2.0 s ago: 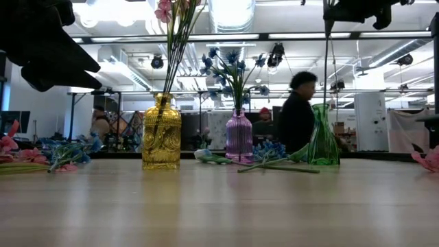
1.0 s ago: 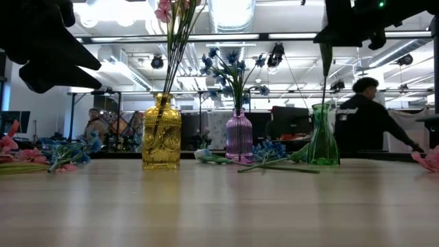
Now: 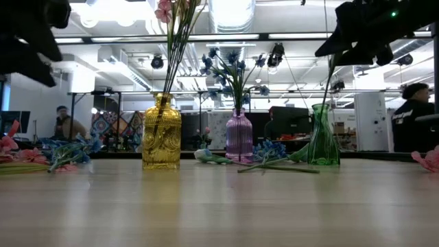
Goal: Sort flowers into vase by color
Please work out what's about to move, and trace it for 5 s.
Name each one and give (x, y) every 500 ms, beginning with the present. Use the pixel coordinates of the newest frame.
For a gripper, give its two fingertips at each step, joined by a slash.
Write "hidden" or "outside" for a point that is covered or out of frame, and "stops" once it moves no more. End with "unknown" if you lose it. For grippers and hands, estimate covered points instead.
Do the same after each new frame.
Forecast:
white tulip: (330, 78) (325, 82) (325, 84) (324, 84) (322, 84) (322, 84) (322, 84) (322, 84) (322, 83) (320, 81) (325, 79)
green glass vase: (322, 139) (322, 139) (322, 139) (319, 139) (317, 139) (317, 139) (317, 139) (317, 139) (316, 139) stops
pink flower bunch: (17, 156) (17, 156) (17, 156) (17, 156) (17, 156) (16, 156) (16, 155) (17, 138) (27, 96) hidden hidden
blue flower bunch: (70, 152) (70, 152) (70, 152) (70, 152) (70, 152) (69, 152) (66, 152) (63, 154) (60, 156) stops
robot's left gripper: (52, 83)/(57, 62) (1, 103)/(22, 94) outside/(12, 120) outside outside outside outside outside outside outside outside
robot's right gripper: (316, 56)/(331, 64) (315, 61)/(328, 70) (314, 67)/(326, 75) (314, 68)/(325, 75) (314, 68)/(325, 75) (314, 68)/(325, 75) (314, 69)/(325, 75) (314, 69)/(325, 75) (314, 69)/(325, 75) (318, 67)/(321, 80) outside/(302, 25)

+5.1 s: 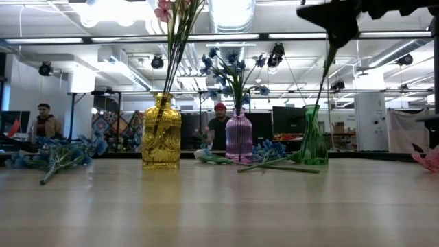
pink flower bunch: hidden (95, 5) (173, 22) (197, 26) (184, 21) (173, 14) (208, 25) (263, 36) (261, 38) (270, 29) (216, 8)
robot's left gripper: outside outside outside outside outside outside (154, 4)/outside (114, 13)/outside (108, 56)/(106, 53) (118, 32)/(118, 31) (102, 40)/(102, 40)
robot's right gripper: outside/(296, 13) outside outside outside outside outside outside outside outside outside outside

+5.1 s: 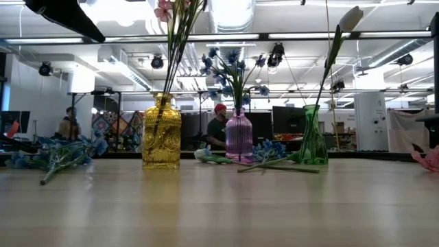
pink flower bunch: (205, 3) (213, 17) (212, 23) (205, 26) (199, 27) (198, 28) (197, 29) (194, 30) (192, 30) stops
robot's left gripper: (102, 40)/(102, 40) (108, 52)/(108, 52) (105, 58)/(105, 58) (104, 75)/(104, 75) (105, 76)/(105, 76) (106, 75)/(106, 75) (107, 73)/(107, 73) stops

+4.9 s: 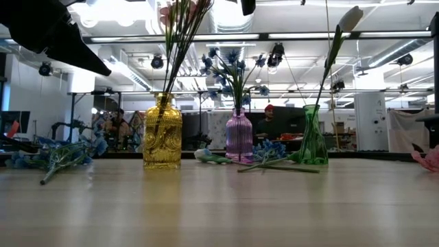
pink flower bunch: (190, 31) (190, 31) (190, 31) (190, 32) (191, 35) (192, 30) (194, 29) (197, 29) (198, 27) (194, 25) (199, 25)
yellow glass vase: (163, 134) (163, 134) (164, 134) (164, 134) (166, 134) (167, 134) (168, 134) (171, 134) (174, 134) stops
pink flower bunch: (174, 51) (174, 51) (174, 51) (175, 51) (176, 51) (177, 51) (178, 51) (181, 51) (183, 51) (179, 50) (184, 50)
robot's left gripper: (109, 72)/(109, 72) (109, 72)/(109, 72) (109, 72)/(109, 72) (109, 72)/(109, 72) (110, 70)/(110, 70) (111, 69)/(111, 69) (109, 72)/(109, 72) (113, 53)/(113, 53) (114, 50)/(114, 49) (117, 56)/(121, 56) (116, 58)/(122, 58)
robot's right gripper: outside outside outside outside (196, 0)/(196, 1) outside outside outside outside outside outside

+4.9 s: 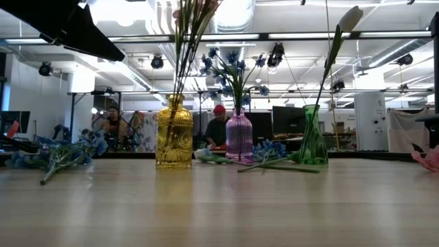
pink flower bunch: (199, 25) (199, 25) (197, 25) (195, 25) (194, 26) (194, 28) (194, 31) (193, 33) (194, 36) (194, 38) (190, 47)
pink flower bunch: (184, 50) (183, 50) (180, 50) (178, 50) (176, 49) stops
robot's right gripper: outside outside outside outside outside outside outside (192, 2)/(192, 3) (192, 7)/(193, 8) (193, 10)/(193, 11) (184, 24)/(191, 30)

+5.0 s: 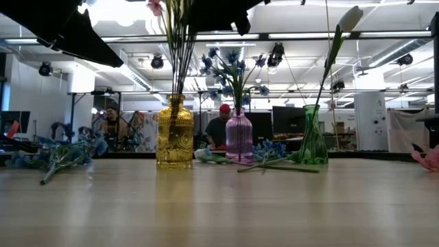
robot's left gripper: (116, 64)/(120, 65) (115, 65)/(120, 65) (114, 67)/(119, 67) (112, 71)/(116, 70) (70, 98)/(76, 93) (39, 114)/(57, 113) (30, 124)/(46, 127) (32, 122)/(43, 127) (33, 122)/(42, 128) (34, 122)/(42, 128) (43, 119)/(50, 125)
robot's right gripper: (184, 24)/(191, 30) (185, 34)/(198, 43) (193, 36)/(208, 47) (202, 32)/(216, 44) (212, 27)/(224, 40) (223, 30)/(234, 43) (245, 17)/(253, 37) (302, 19)/(314, 60) (294, 71)/(318, 85) (256, 141)/(285, 139) (248, 165)/(277, 159)

